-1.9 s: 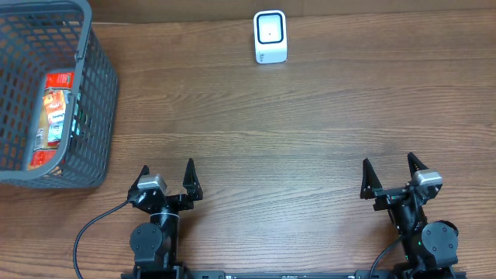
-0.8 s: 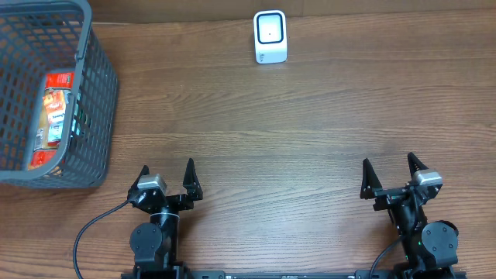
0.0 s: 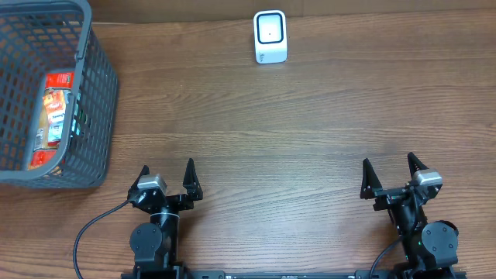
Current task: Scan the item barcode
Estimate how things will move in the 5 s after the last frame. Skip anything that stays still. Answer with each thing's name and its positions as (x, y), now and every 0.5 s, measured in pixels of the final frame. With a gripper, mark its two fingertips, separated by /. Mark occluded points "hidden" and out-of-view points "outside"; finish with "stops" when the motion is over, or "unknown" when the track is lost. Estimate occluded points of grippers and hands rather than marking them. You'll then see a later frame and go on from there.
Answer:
robot's left gripper: (150, 167)/(188, 162) (169, 169)/(203, 168) (177, 192)/(210, 189) (179, 186)/(214, 180) (185, 170)/(219, 158) (207, 168)/(207, 168) (189, 164)/(189, 164) (54, 44)/(62, 40) outside/(6, 50) (15, 96)/(57, 79) (38, 109)/(75, 93)

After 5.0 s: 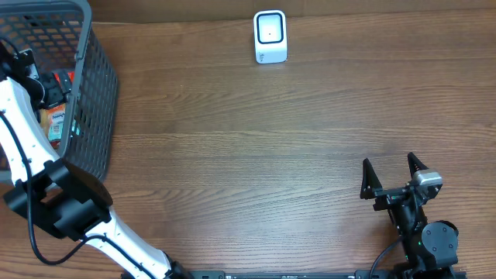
teal wipes packet: (60, 117) (61, 117) (62, 115) (63, 114) (55, 104) (30, 75) (54, 68) (124, 80) (194, 101) (261, 129) (310, 150)
small orange tissue pack: (55, 106) (55, 106) hidden hidden hidden hidden (68, 64) (117, 70) hidden hidden hidden
robot's left gripper: (38, 109)/(75, 93) (52, 118)/(86, 103) (64, 126)/(96, 110) (70, 123)/(87, 115) (69, 123)/(86, 115) (10, 79)/(32, 66) (43, 70)/(68, 58) (114, 87)/(140, 81) (204, 94)/(230, 97) (289, 128)/(312, 138) (298, 148)/(319, 156)

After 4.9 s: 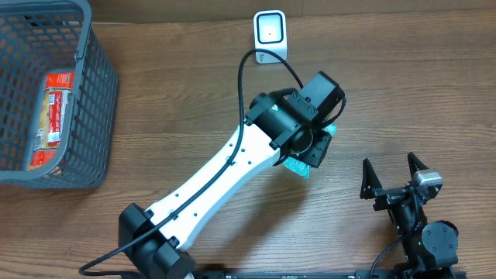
teal wipes packet: (310, 149) (312, 152) (314, 156) (315, 159) (314, 158) stops
robot's left gripper: (298, 144)/(319, 153) (300, 153)/(320, 159) (302, 158)/(320, 164) (301, 157)/(323, 164) (295, 155)/(331, 167) (297, 140)/(335, 154) (276, 132)/(312, 142) (281, 133)/(296, 137) (289, 141)/(299, 144) (297, 144)/(306, 147) (304, 145)/(309, 147)

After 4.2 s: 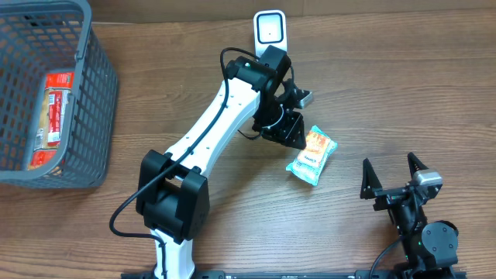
small orange tissue pack: (313, 150) (313, 150) (313, 150) (313, 150) (313, 150) (313, 150) (313, 150) (313, 150) (313, 150) (309, 148) (293, 144)
robot's left gripper: (294, 144)/(303, 147) (301, 144)/(306, 145) (303, 144)/(310, 146) (303, 145)/(310, 147) (306, 146)/(313, 149) (302, 144)/(311, 148) (302, 144)/(311, 148) (303, 146)/(313, 150) (302, 147)/(308, 150) (305, 148)/(305, 149) (291, 131)/(292, 131)

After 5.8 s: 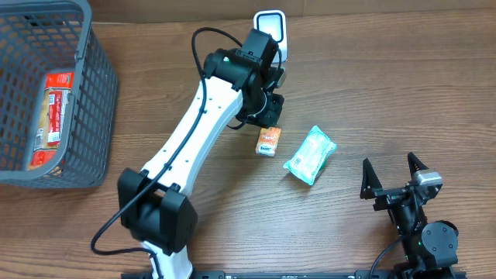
robot's left gripper: (267, 121)/(273, 122) (275, 132)/(281, 134) (273, 140)/(277, 142) (274, 140)/(281, 142) (275, 141)/(279, 143) (273, 142)/(278, 143) (273, 142)/(273, 142) (271, 135)/(272, 135) (261, 136)/(287, 140) (266, 140)/(275, 142) (267, 136)/(274, 137)

